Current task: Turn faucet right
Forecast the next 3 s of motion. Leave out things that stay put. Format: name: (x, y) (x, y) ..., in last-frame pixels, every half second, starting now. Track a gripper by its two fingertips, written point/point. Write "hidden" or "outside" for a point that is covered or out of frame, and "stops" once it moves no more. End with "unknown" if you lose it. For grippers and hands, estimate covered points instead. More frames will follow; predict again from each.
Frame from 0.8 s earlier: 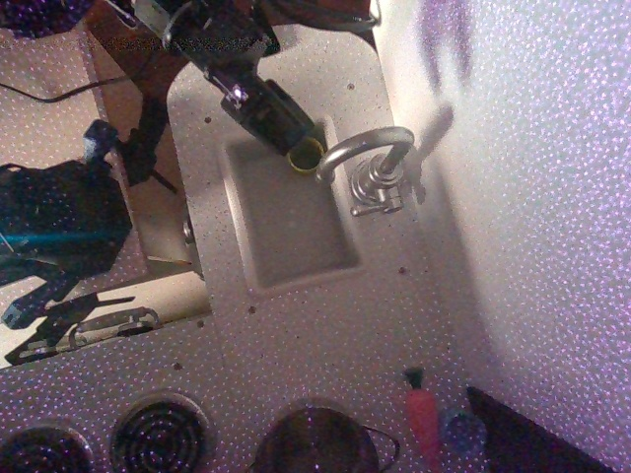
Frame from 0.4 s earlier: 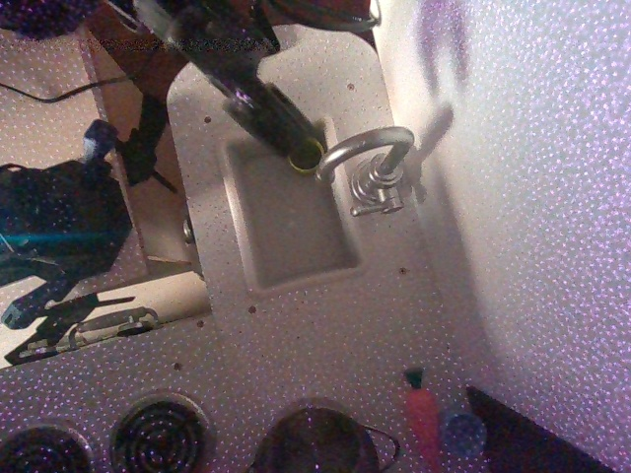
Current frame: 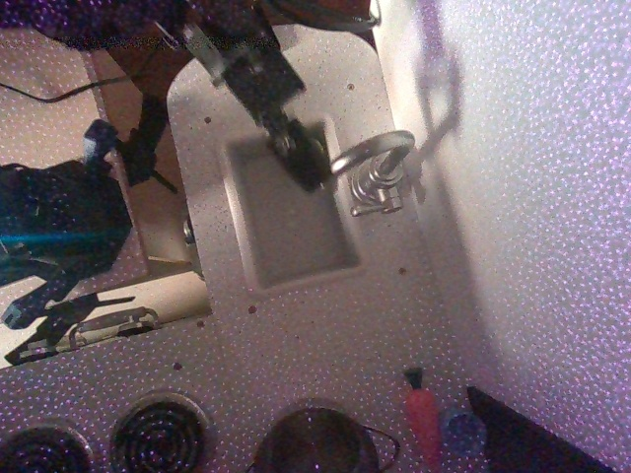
silver gooseneck faucet: (377, 169) (378, 171) (381, 175) (382, 178) (383, 179) (391, 180) (400, 182)
black robot gripper: (310, 191)/(328, 176) (314, 202)/(334, 187) (317, 217)/(339, 201) (326, 248)/(349, 236) (328, 266)/(352, 254) (346, 267)/(377, 265) (359, 275)/(394, 280)

